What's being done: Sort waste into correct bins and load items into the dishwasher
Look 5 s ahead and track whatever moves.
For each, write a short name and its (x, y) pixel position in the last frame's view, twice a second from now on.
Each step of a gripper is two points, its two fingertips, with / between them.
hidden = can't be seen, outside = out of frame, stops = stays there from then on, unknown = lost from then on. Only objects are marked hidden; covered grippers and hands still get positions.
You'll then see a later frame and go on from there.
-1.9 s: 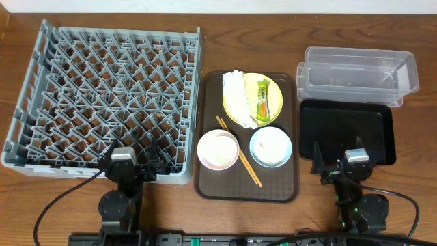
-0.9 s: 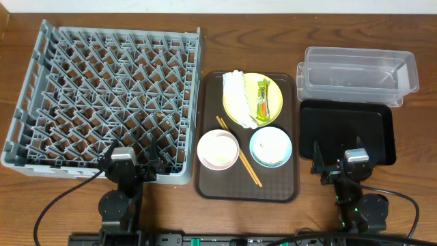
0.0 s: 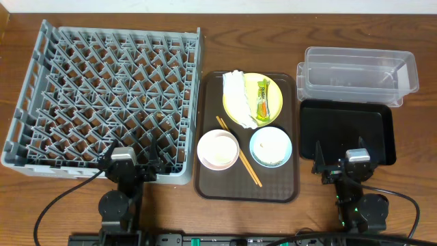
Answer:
white paper napkin: (237, 98) (237, 98) (237, 98) (237, 98) (237, 98) (237, 98) (237, 98) (245, 96) (307, 76) (360, 62) (343, 88)
robot's left gripper: (119, 140)/(154, 139) (119, 140)/(154, 139) (118, 147)/(153, 145) (112, 145)/(150, 141) stops
robot's right gripper: (319, 141)/(357, 139) (319, 141)/(357, 139) (321, 134)/(359, 133) (311, 111)/(348, 109) (297, 98)/(328, 94) (250, 81)/(278, 72) (229, 105)/(249, 96) (239, 107)/(239, 107) (292, 54)/(292, 54) (351, 60)/(353, 66) (306, 40)/(332, 56)

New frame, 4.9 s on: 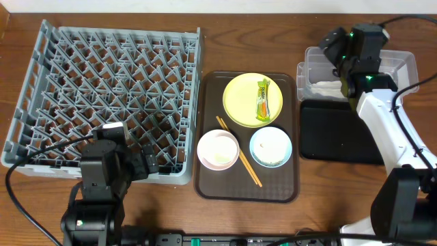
green and yellow snack wrapper: (263, 100) (263, 100) (266, 93) (286, 81) (354, 69) (348, 74) stops
robot's right gripper: (324, 33)/(346, 56) (254, 77)/(281, 76) (260, 104)/(268, 104) (289, 69)/(289, 69) (352, 39)/(364, 65) (313, 70)/(343, 83) (264, 134)/(285, 126) (251, 162)/(261, 155) (253, 164)/(259, 160) (255, 166)/(259, 163) (258, 162)/(258, 162)

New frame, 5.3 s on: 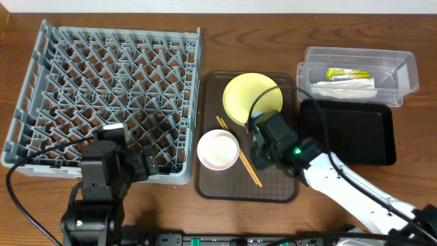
light blue bowl: (272, 139) (300, 112) (316, 121) (318, 126) (330, 122) (353, 122) (356, 123) (328, 109) (301, 94) (275, 86) (259, 101)
rice food scraps: hidden hidden (320, 128) (325, 134) (330, 143) (341, 137) (347, 135) stops
robot's right gripper: (255, 144)/(255, 144) (289, 112)/(289, 112) (306, 114)/(306, 114) (319, 115)/(319, 115) (338, 111)/(338, 111) (371, 114)/(371, 114) (365, 112)/(365, 112) (336, 105)/(336, 105) (289, 95)/(289, 95) (258, 83)/(258, 83) (244, 108)/(244, 108)

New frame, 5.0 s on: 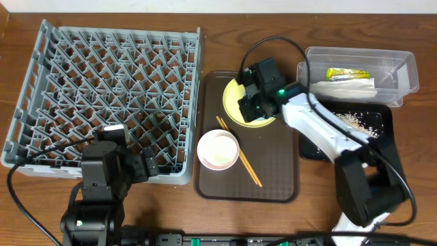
white cup: (220, 150) (220, 150) (220, 150) (222, 145) (234, 109) (230, 89) (214, 104) (207, 114) (206, 116) (205, 114) (191, 106)
robot's left gripper: (115, 151)/(151, 147) (115, 151)/(151, 147) (115, 151)/(151, 147) (115, 152)/(151, 147) (127, 141)/(162, 138) (169, 102)/(195, 112) (198, 97)/(209, 126) (206, 106)/(212, 133) (206, 105)/(212, 134) (206, 108)/(211, 131) (186, 100)/(195, 115)
robot's right gripper: (244, 107)/(244, 107) (240, 116)/(249, 111) (233, 133)/(243, 127) (232, 150)/(233, 149) (242, 113)/(242, 113) (240, 85)/(240, 85) (223, 99)/(223, 99) (211, 112)/(211, 112) (211, 113)/(211, 113) (211, 113)/(212, 112) (234, 108)/(241, 107)

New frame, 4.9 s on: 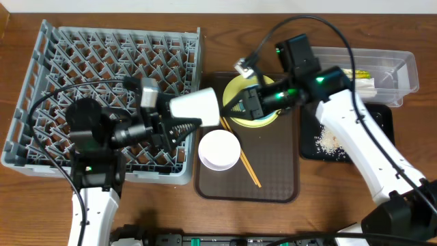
white cup: (195, 108) (163, 100) (135, 115) (137, 131) (141, 137) (141, 137) (141, 137) (145, 137) hidden hidden hidden
robot's left gripper: (192, 101)/(199, 120) (158, 105)/(174, 105) (118, 123)/(141, 115) (126, 135)/(147, 127) (134, 140)/(155, 132) (134, 142)/(155, 133) (133, 142)/(154, 134) (129, 144)/(159, 132) (126, 139)/(157, 129) (147, 140)/(179, 136) (164, 152)/(195, 154)
robot's right gripper: (225, 111)/(230, 110) (270, 108)/(280, 107) (306, 101)/(319, 101) (309, 101)/(321, 101) (309, 101)/(322, 102) (309, 103)/(322, 103) stops

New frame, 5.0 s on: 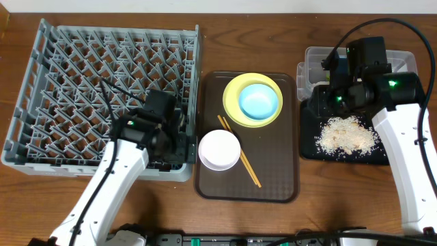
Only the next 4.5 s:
robot's left gripper: (164, 152)/(195, 154) (167, 169)/(197, 172) (166, 170)/(198, 174) (172, 127)/(206, 132) (208, 126)/(237, 137) (231, 158)/(247, 167) (231, 163)/(242, 169) (233, 165)/(239, 168) (235, 165)/(236, 166) (243, 150)/(244, 151)
robot's right gripper: (309, 105)/(322, 105) (309, 106)/(322, 106) (309, 106)/(322, 106) (299, 107)/(333, 108) (331, 101)/(367, 113) (331, 103)/(367, 115) stops

